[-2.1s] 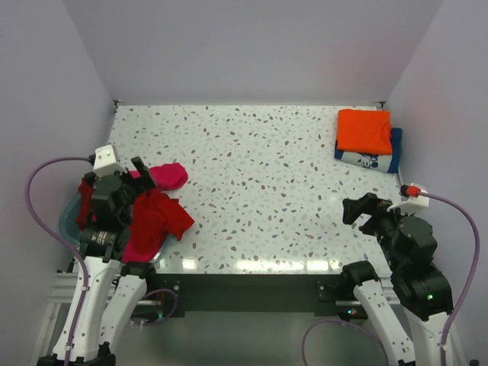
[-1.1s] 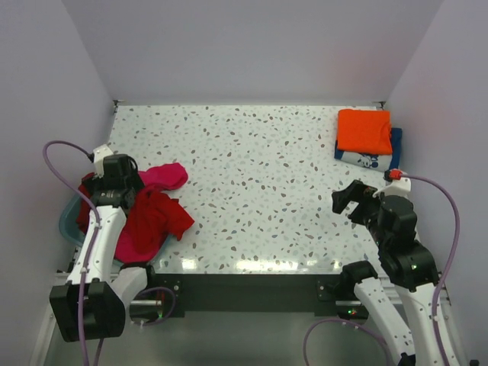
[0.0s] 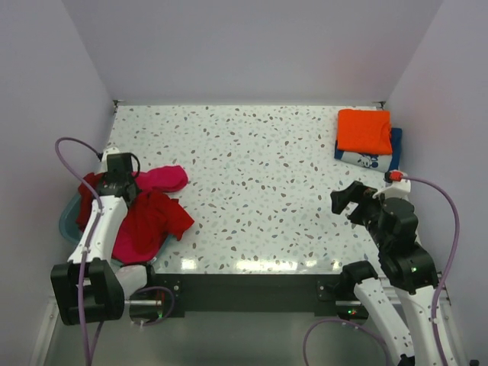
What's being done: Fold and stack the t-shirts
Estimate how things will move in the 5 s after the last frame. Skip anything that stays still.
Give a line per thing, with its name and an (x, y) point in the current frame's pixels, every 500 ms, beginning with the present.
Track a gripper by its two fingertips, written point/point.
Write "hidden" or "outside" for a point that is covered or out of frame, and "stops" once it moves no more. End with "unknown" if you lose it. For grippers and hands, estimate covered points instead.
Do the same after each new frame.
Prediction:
pink t-shirt: (141, 207) (120, 192) (111, 148) (152, 111) (236, 133) (278, 150) (286, 164) stops
robot's left gripper: (126, 193)/(126, 193) (82, 154)/(82, 154) (60, 70)/(60, 70) (88, 17)/(88, 17) (241, 45)/(241, 45) (243, 134)/(271, 138) (213, 179)/(239, 183) (197, 184)/(224, 187) (182, 194)/(209, 195) (169, 200)/(197, 199) (159, 198)/(188, 195)
robot's right gripper: (333, 192)/(359, 199) (330, 191)/(356, 198) (328, 186)/(354, 194) (326, 185)/(352, 192) (328, 181)/(354, 188) (330, 181)/(356, 188) (307, 198)/(327, 204) (298, 207)/(317, 212) (299, 206)/(311, 209) (300, 207)/(300, 207) (301, 187)/(301, 187)

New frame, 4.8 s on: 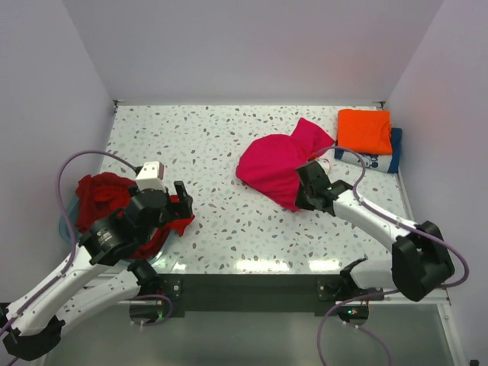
pink t-shirt: (284, 165) (293, 164) (297, 167) (297, 168) (297, 168) (297, 168) (297, 167) (303, 164) (309, 166) (313, 172) (314, 173)
robot's left gripper: (163, 200)/(192, 198) (156, 194)/(186, 191) (163, 193)/(193, 191) (167, 195)/(196, 195) (165, 195)/(195, 194) (164, 196)/(194, 195) (166, 196)/(195, 196) (185, 200)/(213, 202) (210, 205)/(236, 211) (233, 189)/(257, 195) (233, 184)/(254, 188)
robot's right gripper: (299, 203)/(299, 203) (338, 169)/(338, 169) (318, 181)/(340, 186) (285, 209)/(300, 209) (281, 207)/(295, 207) (284, 202)/(290, 202) (300, 198)/(300, 198) (349, 160)/(349, 160) (394, 156)/(394, 156) (382, 159)/(382, 159) (378, 160)/(378, 160)

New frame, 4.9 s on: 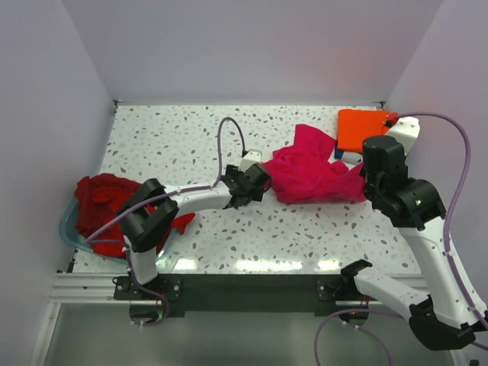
pink t-shirt: (314, 173) (315, 174) (315, 174) (308, 173) (291, 171) (296, 179) (298, 181) stops
robot's left gripper: (233, 186)/(254, 190) (238, 183)/(258, 186) (248, 186)/(257, 187) (237, 179)/(237, 179) (173, 146)/(173, 146) (181, 125)/(181, 125) (186, 119)/(212, 119) (205, 188)/(227, 191) (215, 193)/(236, 197) (222, 188)/(242, 191) (234, 181)/(247, 183)
robot's right gripper: (378, 159)/(378, 159) (375, 162)/(375, 162) (377, 162)/(377, 162) (375, 162)/(375, 162) (407, 139)/(408, 139) (420, 144)/(420, 144) (400, 144)/(400, 144) (391, 157)/(391, 157) (387, 163)/(387, 163) stops

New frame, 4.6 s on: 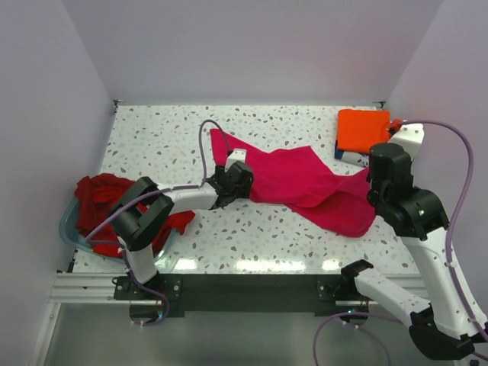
pink t-shirt: (300, 184) (300, 184) (300, 185) (295, 187) (294, 188) (293, 189) (292, 190) (290, 194) stops
robot's left gripper: (226, 185)/(244, 188) (238, 179)/(246, 180) (235, 178)/(235, 178) (220, 186)/(220, 186) (202, 194)/(222, 197) (206, 202)/(225, 204) (219, 201)/(219, 201) (217, 199)/(222, 200) (212, 195)/(223, 197) (216, 215)/(237, 221) (225, 214)/(244, 222)
robot's right gripper: (387, 164)/(387, 164) (384, 165)/(384, 165) (382, 165)/(382, 165) (384, 170)/(384, 170) (383, 174)/(383, 174) (381, 178)/(381, 178) (382, 180)/(382, 180) (387, 180)/(387, 180) (390, 182)/(390, 182) (385, 188)/(385, 188) (382, 188)/(382, 188)

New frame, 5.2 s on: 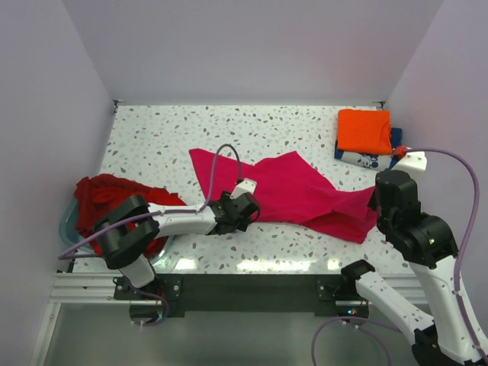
pink t-shirt: (287, 196) (286, 198) (289, 201) (288, 203) (284, 204) (284, 204) (284, 204) (284, 203) (284, 206) (290, 210) (292, 211)
robot's left gripper: (226, 213)/(242, 219) (233, 215)/(233, 215) (241, 220)/(241, 220) (217, 181)/(237, 195) (223, 221)/(243, 231) (226, 239)/(245, 249) (230, 229)/(247, 237) (232, 227)/(242, 231) (230, 233)/(230, 233) (238, 244)/(238, 244) (226, 236)/(228, 237)
robot's right gripper: (382, 188)/(382, 188) (384, 187)/(384, 187) (390, 178)/(390, 178) (388, 179)/(388, 179) (386, 183)/(386, 183) (385, 184)/(385, 184) (386, 183)/(386, 183) (389, 184)/(389, 184) (393, 179)/(393, 179) (419, 163)/(419, 163) (421, 164)/(421, 164)

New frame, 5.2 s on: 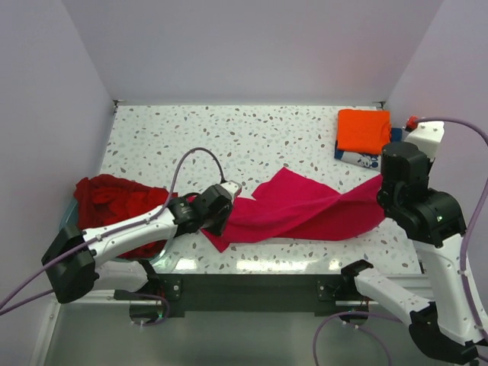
robot's left gripper: (220, 225)/(224, 228) (215, 210)/(220, 212) (206, 238)/(226, 243) (217, 237)/(235, 240) (222, 239)/(236, 242) (228, 228)/(228, 228) (220, 204)/(222, 203) (222, 193)/(227, 191) (216, 220)/(223, 220) (220, 217)/(227, 216) (227, 207)/(234, 207)
robot's right gripper: (413, 164)/(413, 164) (397, 163)/(397, 163) (387, 165)/(387, 165) (388, 168)/(388, 168) (393, 170)/(393, 170) (394, 171)/(394, 171) (390, 168)/(390, 168) (390, 170)/(390, 170) (385, 174)/(385, 174) stops

